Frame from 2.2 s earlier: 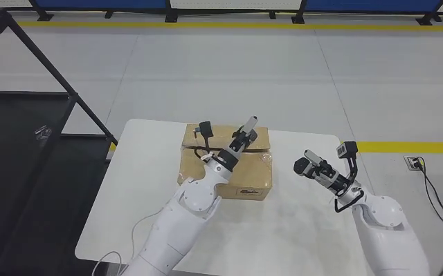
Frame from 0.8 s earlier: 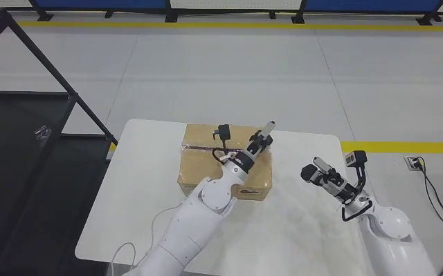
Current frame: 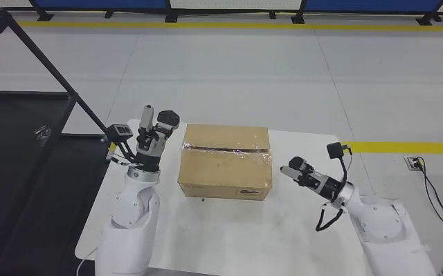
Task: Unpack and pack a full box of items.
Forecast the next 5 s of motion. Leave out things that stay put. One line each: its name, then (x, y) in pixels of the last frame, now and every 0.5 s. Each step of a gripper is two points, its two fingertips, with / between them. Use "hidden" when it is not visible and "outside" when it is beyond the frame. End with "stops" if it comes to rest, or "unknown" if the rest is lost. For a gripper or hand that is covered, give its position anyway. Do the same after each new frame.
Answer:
robot's left gripper: (172, 114)/(147, 108) (162, 134)/(135, 128) (167, 136)/(141, 128) (166, 136)/(140, 128) (167, 135)/(141, 126) (168, 134)/(143, 125) (167, 136)/(142, 127) (172, 138)/(149, 128) (177, 136)/(155, 125) (167, 139)/(143, 128) (161, 140)/(139, 129)
robot's right gripper: (282, 169)/(291, 162) (261, 178)/(282, 155) (245, 179)/(283, 153) (245, 167)/(280, 144) (257, 156)/(295, 139) (252, 165)/(289, 144) (258, 157)/(296, 140) (267, 153)/(309, 143) (258, 139)/(300, 138) (234, 150)/(265, 147) (230, 149)/(257, 149)

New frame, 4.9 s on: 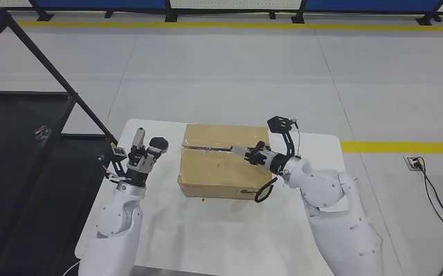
robot's left gripper: (163, 140)/(140, 129) (157, 141)/(133, 132) (159, 143)/(136, 133) (162, 143)/(141, 132) (164, 141)/(144, 129) (163, 142)/(143, 130) (160, 143)/(139, 131) (154, 144)/(131, 132) (156, 144)/(133, 132) (162, 142)/(141, 129) (165, 140)/(145, 127)
robot's right gripper: (231, 148)/(258, 148) (226, 134)/(245, 147) (232, 132)/(246, 149) (226, 132)/(238, 149) (219, 131)/(232, 148) (215, 133)/(227, 149) (186, 130)/(203, 147) (172, 128)/(193, 146) (175, 131)/(198, 148) (191, 133)/(213, 149) (207, 141)/(235, 153)

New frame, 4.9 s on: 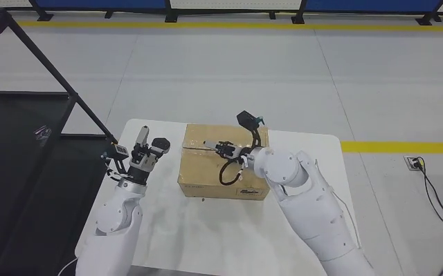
robot's left gripper: (165, 141)/(145, 128) (164, 140)/(144, 127) (166, 138)/(145, 125) (166, 138)/(146, 124) (167, 138)/(147, 124) (167, 138)/(148, 124) (168, 137)/(149, 123) (162, 136)/(141, 122) (153, 136)/(130, 123) (150, 138)/(125, 125) (148, 139)/(123, 127)
robot's right gripper: (204, 142)/(232, 153) (214, 137)/(242, 151) (227, 137)/(256, 152) (240, 131)/(270, 148) (250, 131)/(276, 151) (252, 132)/(277, 152) (252, 133)/(273, 154) (257, 114)/(266, 134) (217, 128)/(235, 144) (202, 140)/(202, 140) (191, 141)/(192, 141)

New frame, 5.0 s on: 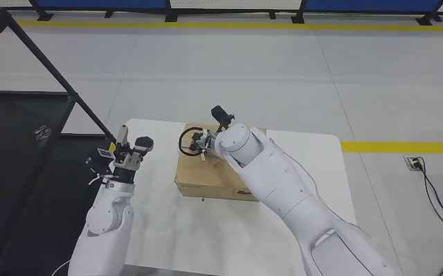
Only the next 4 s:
robot's left gripper: (148, 139)/(123, 127) (151, 139)/(126, 126) (155, 138)/(132, 124) (159, 136)/(137, 122) (161, 136)/(139, 122) (160, 136)/(138, 122) (161, 136)/(140, 122) (163, 137)/(143, 122) (157, 134)/(135, 120)
robot's right gripper: (191, 141)/(192, 141) (199, 142)/(199, 143) (207, 144)/(207, 144) (218, 143)/(218, 143) (235, 149)/(235, 149) (253, 149)/(253, 149) (269, 152)/(269, 152) (270, 155)/(270, 155) (296, 138)/(296, 140)

